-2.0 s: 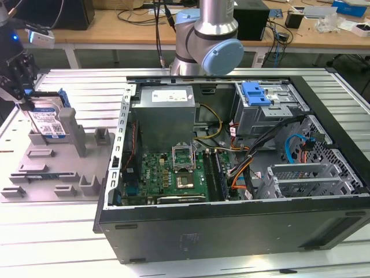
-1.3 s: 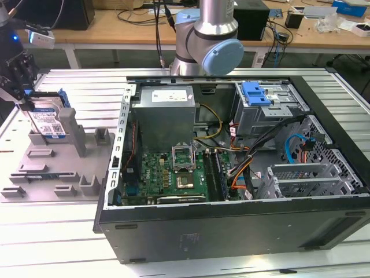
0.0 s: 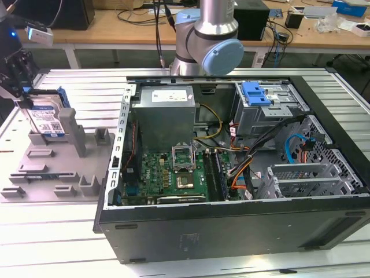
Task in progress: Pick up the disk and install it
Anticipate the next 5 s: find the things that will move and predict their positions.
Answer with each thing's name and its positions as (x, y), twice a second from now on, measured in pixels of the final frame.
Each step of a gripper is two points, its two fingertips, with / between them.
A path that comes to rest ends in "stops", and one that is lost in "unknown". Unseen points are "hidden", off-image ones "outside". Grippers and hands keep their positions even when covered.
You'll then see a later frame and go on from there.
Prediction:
hard disk in blue caddy: (49, 116) (45, 110) (42, 105) (40, 100) (37, 94) (34, 88) (32, 82) (29, 76) (26, 69) (22, 61) (19, 55)
gripper: (35, 105)/(30, 112) (31, 98)/(26, 105) (28, 92)/(23, 99) (25, 87)/(20, 94) (22, 82)/(17, 89) (18, 75)/(12, 82) (14, 67)/(7, 74) (10, 60)/(3, 67) (7, 54)/outside (2, 46)/outside outside

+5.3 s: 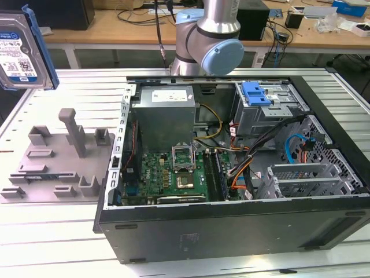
hard disk in blue caddy: (18, 52) (18, 52) (18, 50) (19, 47) (24, 49) (30, 51) (35, 52) (48, 55) (61, 59) (74, 62) (87, 66)
gripper: outside outside outside outside (2, 31)/outside (10, 32)/(1, 39) (15, 33)/(7, 40) (24, 35)/(16, 42) (34, 38)/(26, 45) (47, 41)/(40, 49) (69, 45)/(63, 54)

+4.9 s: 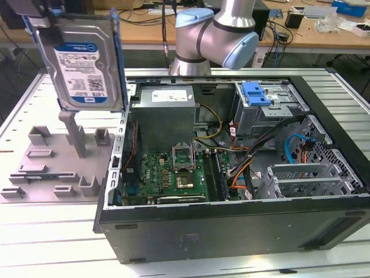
hard disk in blue caddy: (84, 65) (101, 69) (117, 73) (138, 78) (160, 82) (182, 87) (203, 91) (217, 94) (219, 94) (221, 94) (223, 95)
gripper: (64, 44)/(58, 53) (83, 48)/(78, 57) (102, 52)/(97, 61) (131, 58)/(128, 68) (150, 62)/(148, 72) (173, 66)/(173, 76) (193, 69)/(194, 80) (201, 71)/(203, 82) stops

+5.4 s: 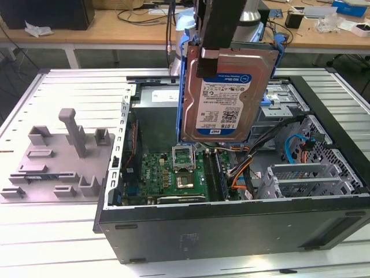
hard disk in blue caddy: (225, 95) (231, 96) (238, 96) (244, 97) (251, 98) (259, 100) (263, 101) (266, 103) (270, 104) (277, 105) (287, 106)
gripper: (206, 71)/(209, 82) (213, 71)/(216, 83) (218, 72)/(222, 83) (225, 72)/(229, 84) (230, 73)/(235, 85) (238, 76)/(244, 88) (242, 77)/(249, 90) (245, 78)/(251, 92) (248, 79)/(255, 93) (257, 80)/(264, 94) (267, 81)/(275, 95)

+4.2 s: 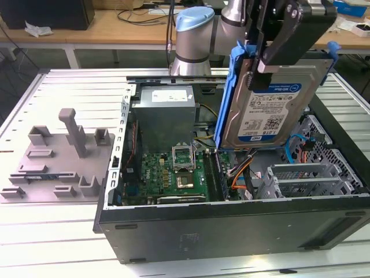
hard disk in blue caddy: (272, 104) (281, 105) (292, 107) (304, 109) (313, 110) (327, 110) (338, 111) (345, 111) (351, 111) (354, 111) (354, 111)
gripper: (251, 79)/(258, 93) (262, 80)/(269, 95) (273, 82)/(281, 96) (283, 84)/(292, 98) (295, 84)/(305, 99) (310, 84)/(320, 99) (320, 84)/(331, 99) (328, 84)/(340, 99) (333, 84)/(345, 99) (336, 85)/(348, 99) (336, 85)/(349, 99)

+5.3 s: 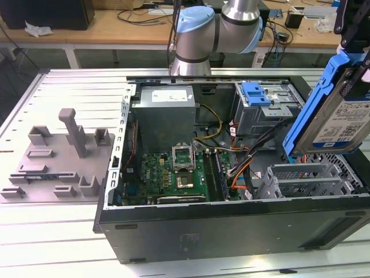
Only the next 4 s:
hard disk in blue caddy: (354, 111) (355, 112) (355, 113) (355, 113) (354, 112) (353, 112) (351, 112) (349, 113) (348, 116)
gripper: (336, 84)/(349, 99) (336, 85)/(349, 99) (336, 86)/(348, 100) (336, 87)/(348, 101) (336, 86)/(348, 100) (334, 85)/(346, 99) (332, 86)/(343, 100) (330, 87)/(342, 101) (328, 90)/(339, 104)

